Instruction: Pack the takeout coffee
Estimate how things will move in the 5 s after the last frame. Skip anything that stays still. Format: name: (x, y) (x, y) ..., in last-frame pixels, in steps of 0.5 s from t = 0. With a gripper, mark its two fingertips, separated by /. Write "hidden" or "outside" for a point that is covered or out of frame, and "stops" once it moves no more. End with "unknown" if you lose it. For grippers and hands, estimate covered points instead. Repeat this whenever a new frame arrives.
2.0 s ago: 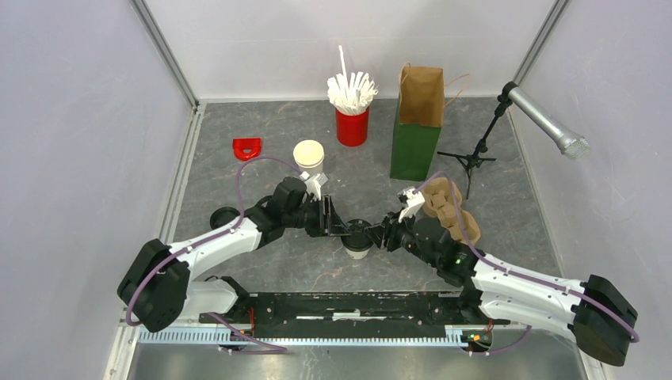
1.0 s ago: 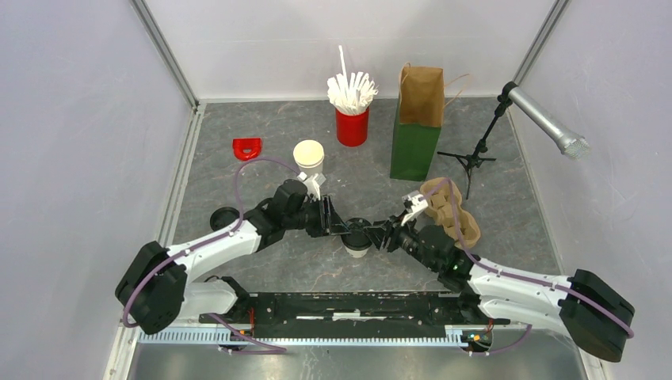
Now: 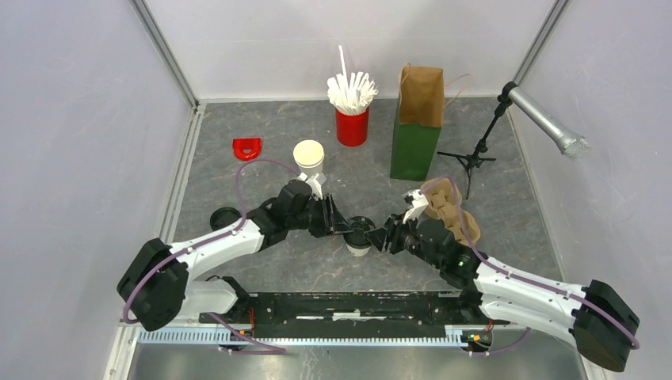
robot's left gripper: (344, 230)/(351, 229) (344, 231)/(352, 229) (339, 230)/(351, 227) (331, 211)/(348, 210) (337, 223)/(355, 224) (344, 223)/(355, 224) stops
robot's right gripper: (365, 235)/(374, 232) (366, 235)/(373, 232) (361, 216)/(381, 206) (363, 223)/(378, 214) (370, 240)/(385, 235) (365, 240)/(378, 238) (359, 246)/(370, 246) (361, 245)/(369, 247) (364, 246)/(370, 248) (362, 246)/(368, 247) (366, 245)/(374, 244)

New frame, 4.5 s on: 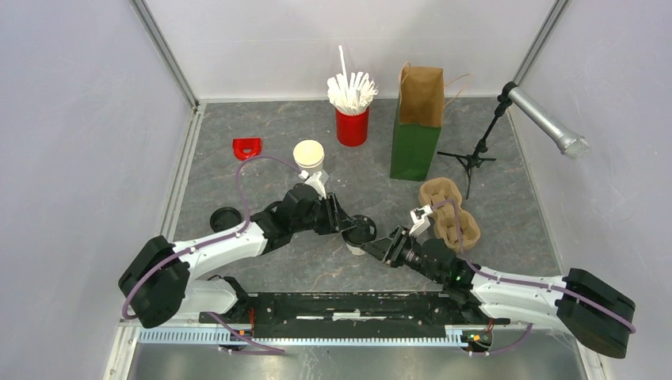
robot's left gripper: (346, 226)/(354, 225) (348, 225)/(355, 224) (340, 224)/(357, 223) (300, 198)/(323, 196) (324, 239)/(340, 237) (339, 236)/(351, 233) (344, 238)/(351, 236) (344, 236)/(350, 233) (338, 227)/(350, 222) (339, 221)/(353, 221) (347, 223)/(358, 223)
robot's right gripper: (362, 246)/(368, 247) (366, 245)/(375, 244) (363, 231)/(386, 222) (353, 236)/(377, 217) (365, 223)/(375, 214) (361, 230)/(364, 227) (360, 236)/(362, 234) stops

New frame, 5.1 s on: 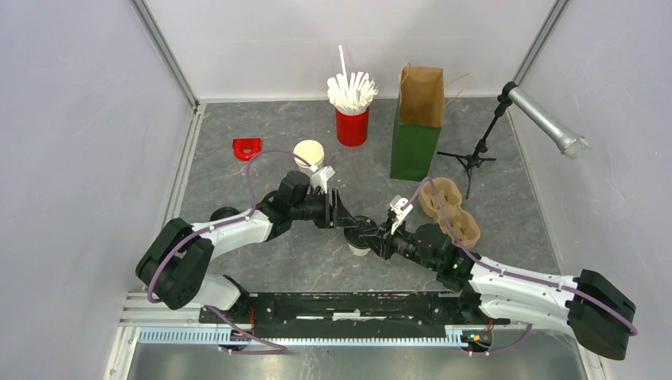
white coffee cup with black lid: (360, 236) (361, 235) (361, 235) (360, 235) (360, 235) (359, 236) (358, 235) (354, 227) (348, 212) (340, 182) (341, 180)
robot's left gripper: (349, 223)/(357, 223) (352, 225)/(357, 223) (347, 225)/(355, 222) (334, 185)/(353, 182) (280, 203)/(307, 204) (272, 215)/(300, 216) (270, 215)/(298, 216) (270, 215)/(298, 216) (264, 212)/(292, 213) stops
robot's right gripper: (360, 238)/(362, 236) (362, 239)/(364, 236) (360, 238)/(362, 236) (349, 238)/(366, 221) (352, 240)/(373, 216) (350, 238)/(370, 214) (350, 239)/(370, 215) (353, 240)/(370, 218) (341, 211)/(358, 193) (330, 176)/(350, 159) (338, 158)/(364, 140)

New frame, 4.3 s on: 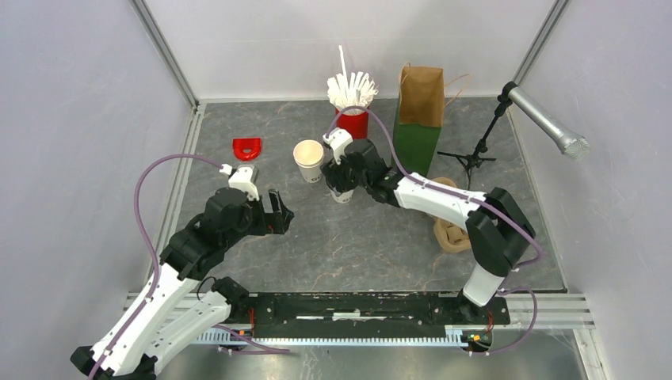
green paper bag: (417, 124) (417, 124) (417, 124) (417, 124) (419, 123) (418, 108) (429, 100) (401, 167) (365, 208) (355, 210) (349, 210)
robot's left gripper: (263, 212)/(291, 212) (262, 212)/(291, 212) (262, 212)/(291, 212) (263, 213)/(291, 213) (262, 212)/(290, 212) (261, 212)/(290, 211) (268, 214)/(295, 211) (276, 205)/(302, 200) (277, 195)/(303, 187) (287, 196)/(313, 185) (291, 196)/(315, 186)
robot's right gripper: (331, 181)/(349, 165) (333, 171)/(356, 153) (376, 117)/(404, 106) (387, 102)/(408, 95) (401, 98)/(401, 98) (411, 83)/(411, 83) (422, 99)/(422, 99) (403, 166)/(403, 166) (362, 209)/(362, 209) (349, 211)/(349, 211) (348, 206)/(356, 178)

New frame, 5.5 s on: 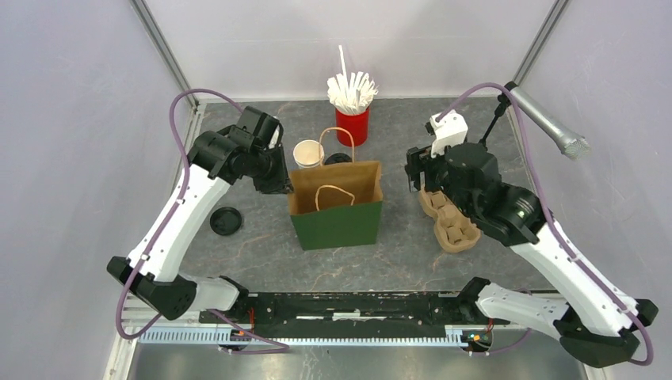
green paper bag: (336, 205) (322, 204) stops
brown cardboard cup carrier: (449, 214) (449, 214) (449, 214) (450, 213) (451, 210) (448, 216) (449, 214) (449, 169) (373, 122) (330, 139) (314, 155)
robot's left gripper: (292, 190)/(292, 190) (277, 207)/(277, 207) (276, 201)/(285, 199) (264, 196)/(283, 193) (260, 199)/(280, 194) (260, 203)/(281, 198) (261, 204)/(282, 199) (261, 205)/(282, 199) (260, 206)/(279, 199) (268, 207)/(281, 199) (269, 202)/(276, 198)
robot's right gripper: (408, 165)/(436, 155) (448, 196)/(463, 194) (444, 213)/(456, 209) (444, 213)/(454, 210) (446, 208)/(456, 205) (444, 215)/(453, 212) (445, 214)/(454, 211) (445, 172)/(455, 169) (379, 129)/(386, 121) (333, 150)/(336, 139) (319, 162)/(321, 151)

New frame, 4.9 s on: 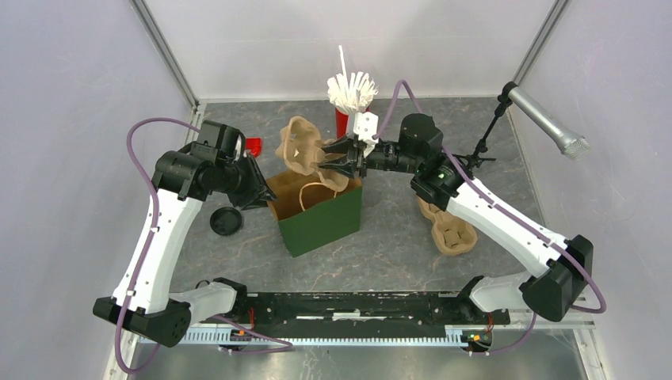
green paper bag: (317, 205) (323, 202) (322, 205) (327, 206) (329, 206) (330, 206) (331, 204) (334, 204) (338, 203) (342, 202) (344, 202)
brown cardboard cup carrier: (313, 153) (319, 173) (324, 188) (326, 192) (327, 192) (325, 191) (327, 197) (332, 197) (336, 196) (339, 196) (342, 198)
robot's left gripper: (269, 202)/(276, 198) (275, 198)/(279, 195) (285, 196)/(288, 193) (276, 196)/(284, 191) (270, 198)/(280, 192) (277, 201)/(283, 197) (284, 193)/(284, 193) (285, 193)/(285, 193) (286, 193)/(286, 193) (285, 190)/(294, 183) (291, 183)/(301, 176)
robot's right gripper: (320, 162)/(322, 151) (323, 180)/(324, 169) (330, 197)/(331, 186) (331, 195)/(332, 184) (331, 196)/(331, 185) (329, 194)/(329, 183) (332, 201)/(330, 189) (334, 200)/(332, 189) (338, 199)/(337, 189) (343, 198)/(343, 187) (347, 203)/(347, 192)

